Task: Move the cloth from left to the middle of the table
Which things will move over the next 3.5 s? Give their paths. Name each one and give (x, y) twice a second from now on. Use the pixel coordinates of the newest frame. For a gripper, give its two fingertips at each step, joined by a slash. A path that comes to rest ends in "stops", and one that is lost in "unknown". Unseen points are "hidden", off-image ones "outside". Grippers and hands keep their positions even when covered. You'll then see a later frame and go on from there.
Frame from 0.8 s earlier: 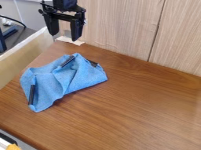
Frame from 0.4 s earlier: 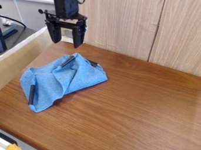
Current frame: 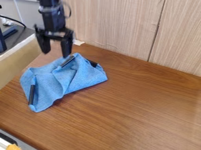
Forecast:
blue cloth: (60, 79) (60, 79) (61, 79) (68, 78) (97, 82) (108, 92) (108, 97) (108, 102)
black robot gripper: (46, 53)/(66, 58) (47, 68)/(66, 74) (49, 76)/(67, 84) (57, 75)/(75, 82) (84, 76)/(101, 87) (94, 85)/(111, 97) (92, 88)/(108, 101) (89, 92)/(106, 104)

